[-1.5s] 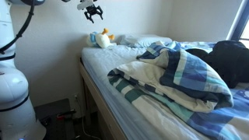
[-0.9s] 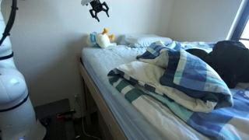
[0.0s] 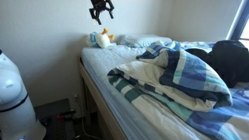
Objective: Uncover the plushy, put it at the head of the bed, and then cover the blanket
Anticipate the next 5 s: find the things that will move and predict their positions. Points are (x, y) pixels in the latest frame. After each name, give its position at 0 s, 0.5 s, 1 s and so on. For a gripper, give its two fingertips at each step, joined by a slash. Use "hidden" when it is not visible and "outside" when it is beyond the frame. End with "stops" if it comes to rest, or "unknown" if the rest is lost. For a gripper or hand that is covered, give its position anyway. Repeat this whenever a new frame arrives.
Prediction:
gripper: (112, 19)/(101, 24) (110, 24)/(98, 29) (111, 24)/(100, 29) (122, 25)/(108, 30) (132, 25)/(116, 32) (143, 28)/(123, 37) (153, 37)/(132, 46) (157, 39)/(137, 48) (173, 46)/(151, 55) (183, 47)/(161, 57) (188, 54)/(167, 64)

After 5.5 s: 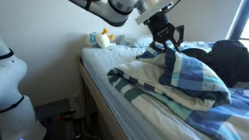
blue and white plaid blanket: (186, 88) (185, 87) (183, 86) (180, 83) (178, 81) (178, 81) (178, 82) (177, 82) stops
gripper: (181, 56)/(174, 60) (168, 55)/(166, 56) (151, 40)/(150, 41) (140, 24)/(138, 25) (133, 15)/(131, 16) (133, 15)/(132, 16) (130, 20)/(129, 20) (119, 27)/(118, 27) (112, 33)/(111, 33) (106, 36)/(106, 36) (105, 29)/(104, 29)

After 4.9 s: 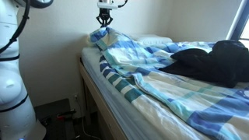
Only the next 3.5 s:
gripper: (105, 30)/(105, 30) (102, 24)/(101, 24) (101, 26)/(100, 26) (101, 31)/(98, 31) (101, 26)/(93, 24) (106, 19)/(95, 18) (118, 14)/(108, 18) (121, 14)/(110, 18)

